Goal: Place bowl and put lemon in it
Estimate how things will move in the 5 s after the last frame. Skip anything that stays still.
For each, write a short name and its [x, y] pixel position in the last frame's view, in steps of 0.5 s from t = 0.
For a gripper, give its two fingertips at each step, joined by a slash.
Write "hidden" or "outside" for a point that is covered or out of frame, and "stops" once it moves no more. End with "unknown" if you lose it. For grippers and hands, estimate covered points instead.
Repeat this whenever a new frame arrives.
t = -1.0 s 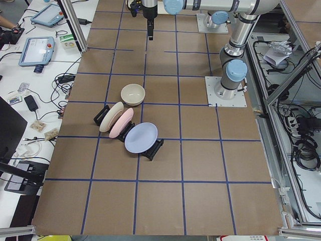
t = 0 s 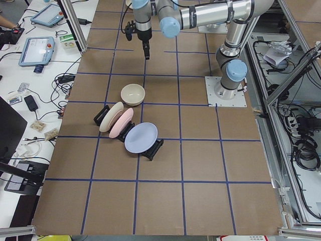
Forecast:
cream bowl: [133, 94] [133, 94] [133, 94] [133, 94] [133, 94] [135, 86] [137, 69] [139, 48] [142, 46] stops
right gripper: [147, 60]/[147, 57] [142, 78]/[142, 75] [137, 97]/[137, 93] [134, 105]/[134, 101] [133, 104]/[133, 102] [133, 96]/[133, 94] [136, 78]/[137, 76] [141, 56]/[141, 54] [145, 54]/[145, 52] [145, 53]/[145, 51] [141, 52]/[142, 50]

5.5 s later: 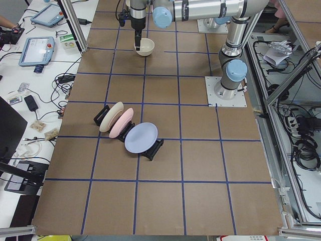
yellow lemon: hidden [139, 22] [140, 30] [140, 38] [141, 43] [142, 45] [143, 46] stops
right gripper: [138, 51]/[138, 48] [145, 44]/[145, 41] [147, 44]/[147, 41] stops
left gripper: [136, 15]/[137, 11] [138, 22]/[138, 18] [138, 32]/[139, 28] [139, 40]/[139, 36] [139, 45]/[140, 41] [139, 41]/[140, 37] [139, 35]/[140, 31] [139, 30]/[139, 25] [144, 24]/[145, 21] [147, 23]/[147, 19] [147, 22]/[148, 19]

